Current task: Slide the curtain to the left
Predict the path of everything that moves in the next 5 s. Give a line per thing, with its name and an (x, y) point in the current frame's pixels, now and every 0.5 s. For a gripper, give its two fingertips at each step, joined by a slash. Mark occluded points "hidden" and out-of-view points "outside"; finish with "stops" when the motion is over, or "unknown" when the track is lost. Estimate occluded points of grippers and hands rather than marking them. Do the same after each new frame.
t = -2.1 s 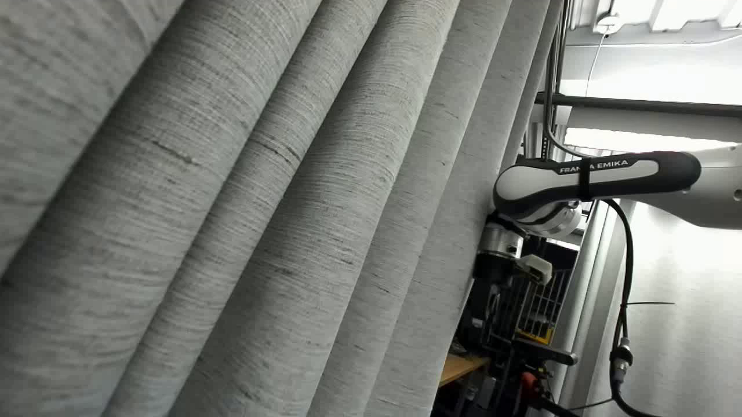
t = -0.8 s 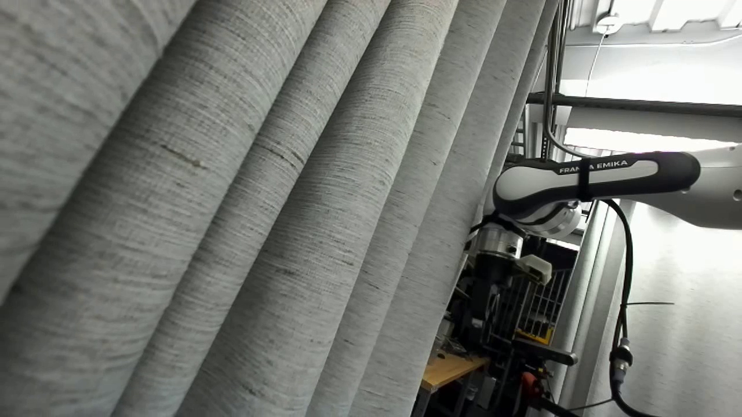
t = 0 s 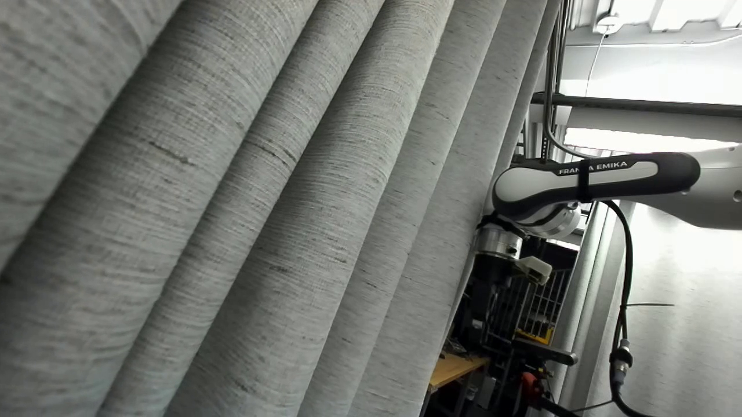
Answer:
gripper: (481, 340)/(475, 341) (481, 340)/(475, 341) (471, 322)/(460, 323) (475, 293)/(459, 291) (461, 256)/(446, 249) (458, 236)/(443, 229) (458, 236)/(443, 229) (459, 235)/(444, 228) (472, 211)/(456, 203) (466, 206)/(457, 202) (457, 208)/(457, 207)

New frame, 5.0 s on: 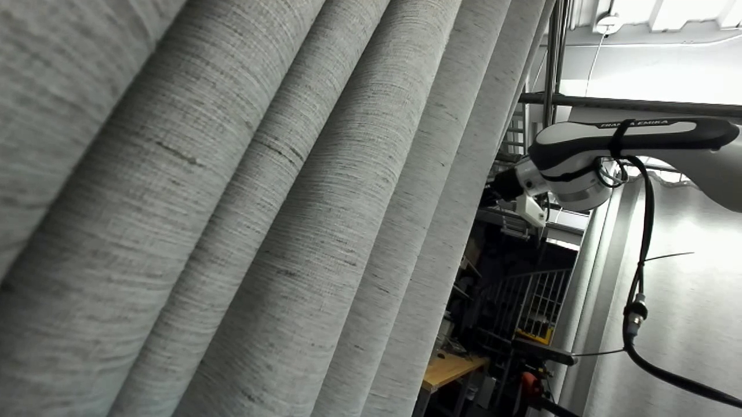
gray curtain: (241, 198) (229, 197) (218, 197) (209, 197) (205, 197) (230, 200) (253, 202) (285, 202) (305, 202) (243, 197) (181, 191)
gripper: (457, 208)/(457, 207) (425, 185)/(424, 185) (382, 128)/(382, 128) (350, 59)/(350, 59) outside outside outside outside outside (314, 15)/(314, 15) (321, 62)/(320, 62)

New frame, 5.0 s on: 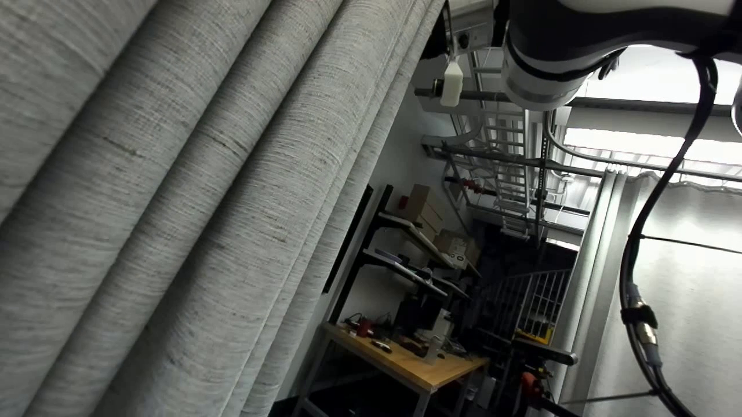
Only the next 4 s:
gray curtain: (181, 191) (187, 193) (195, 195) (197, 194) (196, 193) (200, 193) (209, 194) (217, 195) (224, 196)
gripper: (321, 62)/(320, 62) (323, 68)/(322, 68) (323, 68)/(322, 68) (329, 64)/(329, 64) (337, 79)/(328, 81) (371, 112)/(356, 118) (405, 143)/(390, 144) (421, 151)/(405, 149) (426, 154)/(406, 149)

